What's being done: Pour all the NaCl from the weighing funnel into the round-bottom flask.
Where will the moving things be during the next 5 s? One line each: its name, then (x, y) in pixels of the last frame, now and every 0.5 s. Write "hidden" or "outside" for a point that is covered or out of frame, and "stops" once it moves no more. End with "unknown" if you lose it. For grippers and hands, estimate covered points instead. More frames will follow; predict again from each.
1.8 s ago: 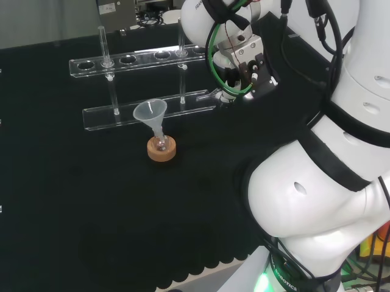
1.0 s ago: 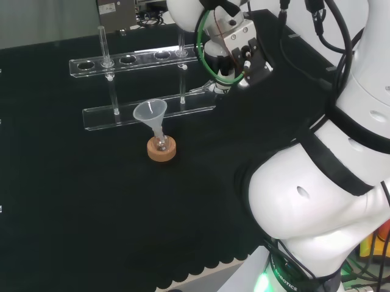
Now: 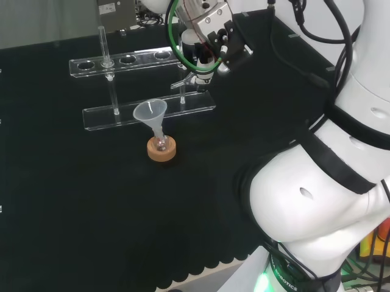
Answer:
clear glass weighing funnel: (191, 79) (186, 85) (178, 86) (174, 87) stops
robot's hand: (204, 82) (198, 86) (195, 86) (182, 88) (191, 87) (190, 87) (189, 87) (189, 86) (190, 85) stops

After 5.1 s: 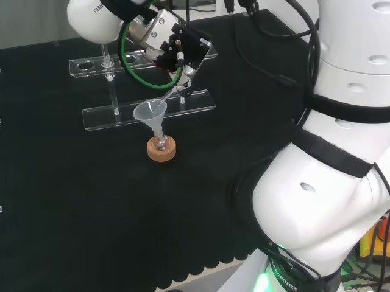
clear glass weighing funnel: (174, 88) (174, 87) (174, 87) (174, 87) (173, 88) (169, 90) (166, 92) (167, 91) (166, 90) stops
robot's hand: (188, 83) (187, 82) (188, 82) (189, 81) (188, 80) (184, 81) (180, 81) (181, 80) (180, 79) (178, 78) (177, 76)

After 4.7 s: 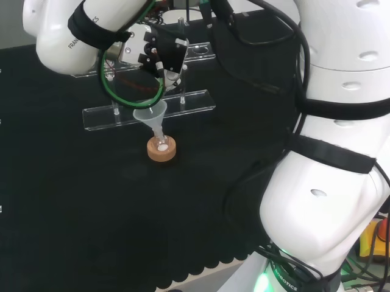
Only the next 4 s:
clear glass weighing funnel: (165, 90) (163, 90) (161, 91) (160, 91) (160, 91) (160, 90) (162, 88) (167, 85) (175, 80)
robot's hand: (178, 77) (177, 76) (174, 76) (174, 75) (173, 74) (173, 74) (175, 74) (177, 75) (186, 74)

